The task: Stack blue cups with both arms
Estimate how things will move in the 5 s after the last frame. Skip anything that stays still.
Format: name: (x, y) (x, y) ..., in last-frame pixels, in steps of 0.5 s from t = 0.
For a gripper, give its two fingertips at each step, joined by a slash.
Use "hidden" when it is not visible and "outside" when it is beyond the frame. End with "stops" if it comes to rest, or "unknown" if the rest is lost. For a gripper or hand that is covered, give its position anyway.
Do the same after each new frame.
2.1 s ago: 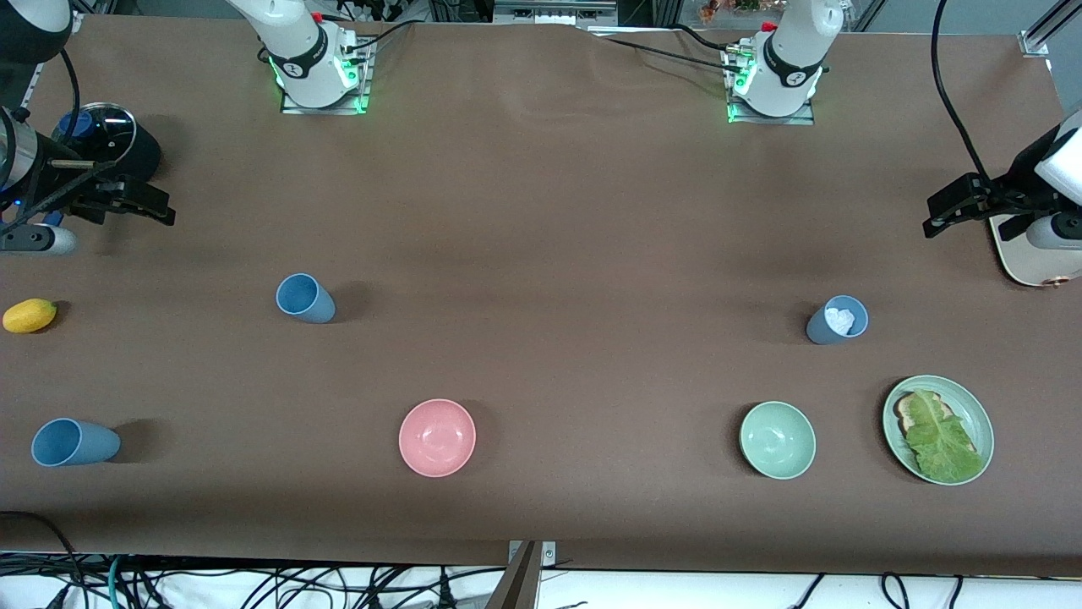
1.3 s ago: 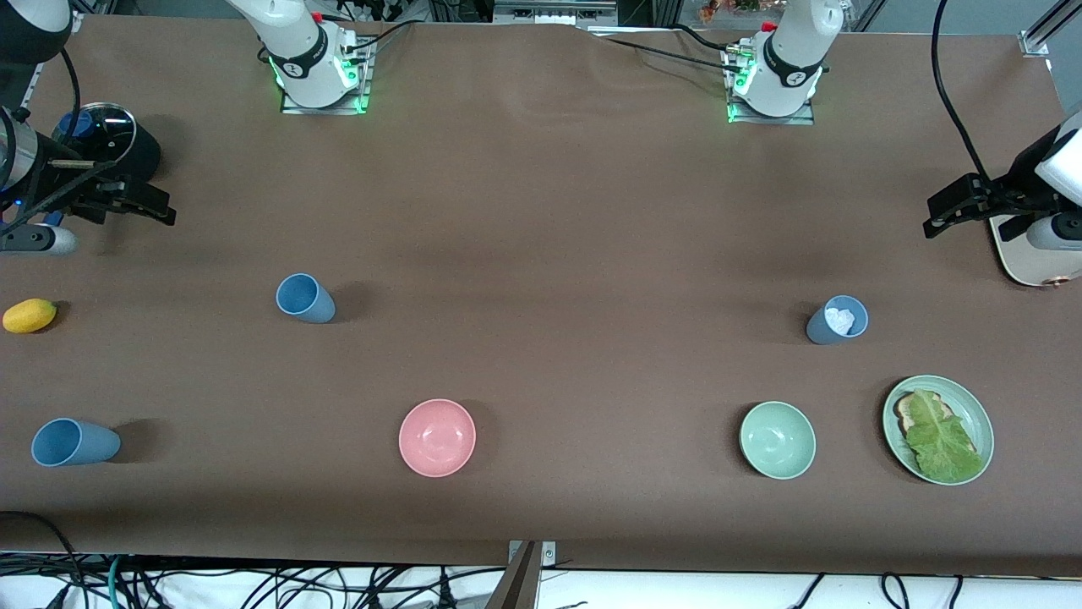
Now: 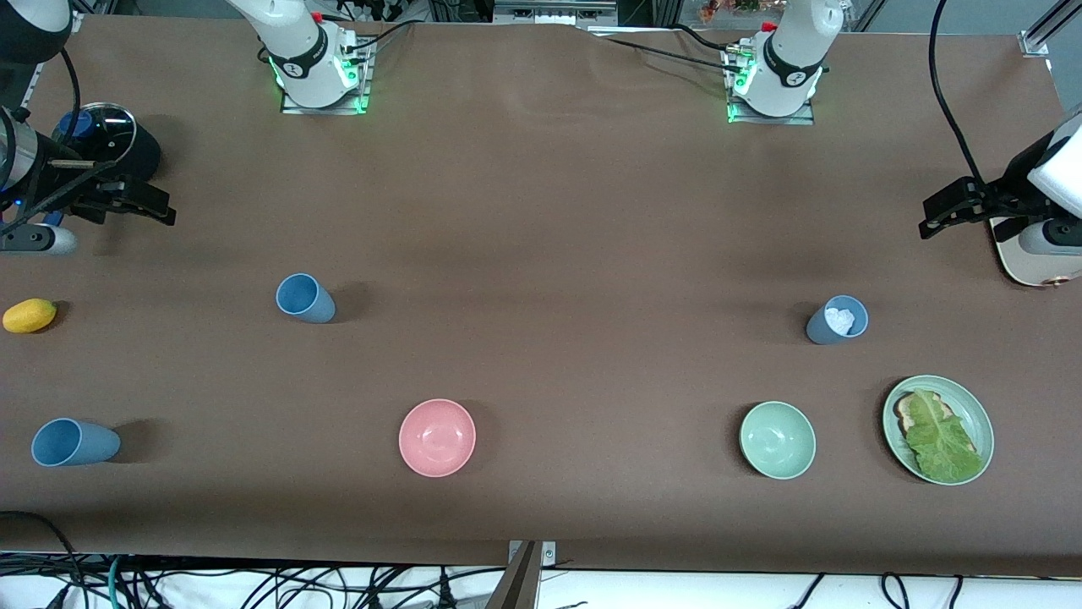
robot's left gripper: (924, 231)/(994, 234) (924, 231)/(994, 234) (924, 231)/(994, 234) (924, 231)/(994, 234) (923, 231)/(992, 234) (922, 231)/(992, 234) (921, 231)/(991, 234) (921, 231)/(991, 234) (910, 267)/(974, 267) (893, 330)/(944, 325) (857, 324)/(904, 319)
robot's right gripper: (106, 218)/(170, 220) (114, 226)/(176, 228) (157, 258)/(214, 258) (209, 306)/(261, 304) (243, 301)/(290, 300) (251, 299)/(296, 297) (254, 297)/(298, 296) (254, 297)/(298, 296) (257, 296)/(300, 295) stops

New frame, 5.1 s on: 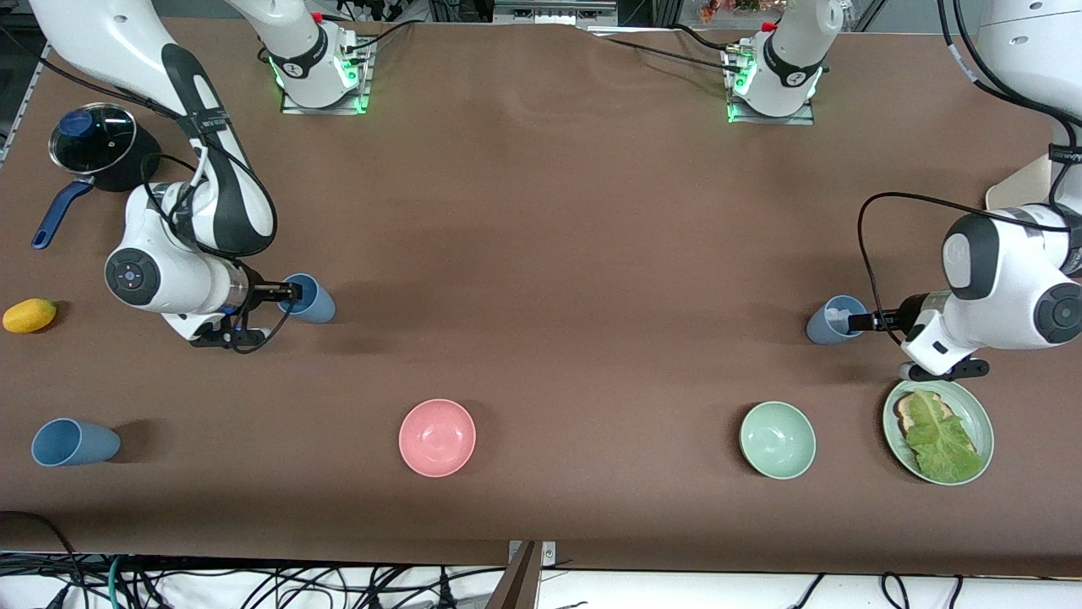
blue cup: (306, 299) (306, 299) (306, 299) (306, 298) (306, 296) (306, 294) (307, 297) (327, 300) (443, 296) (508, 294) (547, 294)
blue cup with white contents: (837, 320) (835, 321) (798, 329) (711, 335) (623, 323) (571, 315) stops
robot's left gripper: (853, 322)/(899, 318) (848, 323)/(875, 321) (831, 332)/(832, 332) (703, 323)/(703, 323) (589, 303)/(589, 303) (594, 324)/(609, 318) (732, 353)/(780, 338) (880, 358)/(935, 345) (906, 347)/(962, 332) (919, 346)/(976, 329) (888, 274)/(953, 263)
robot's right gripper: (266, 296)/(296, 295) (268, 296)/(294, 295) (270, 296)/(293, 295) (272, 296)/(291, 295) (275, 296)/(288, 295) (278, 295)/(286, 295) (280, 296)/(283, 296) (294, 300)/(297, 300) (422, 292)/(425, 293) (541, 280)/(544, 282) (549, 286)/(552, 287)

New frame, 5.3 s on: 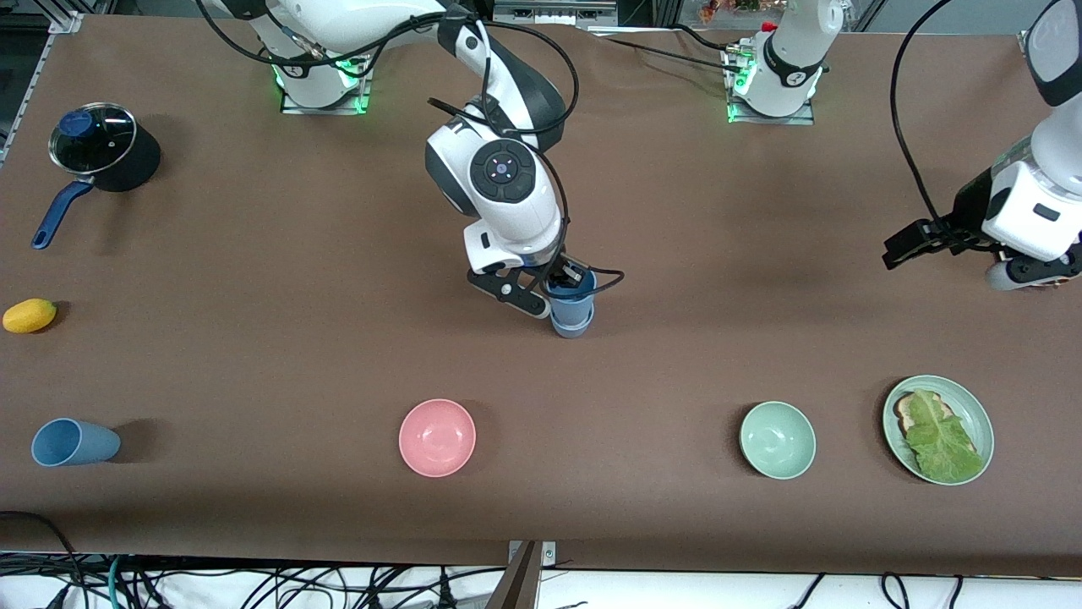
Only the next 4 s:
robot's left gripper: (890, 260)/(950, 247) (907, 252)/(967, 237) (920, 253)/(981, 237) stops
robot's right gripper: (551, 281)/(554, 282) (548, 280)/(551, 282) (534, 279)/(554, 289) (405, 302)/(455, 319) (203, 311)/(259, 323) (163, 267)/(224, 280) (146, 211)/(206, 222) (140, 212)/(200, 223) (117, 215)/(179, 225)

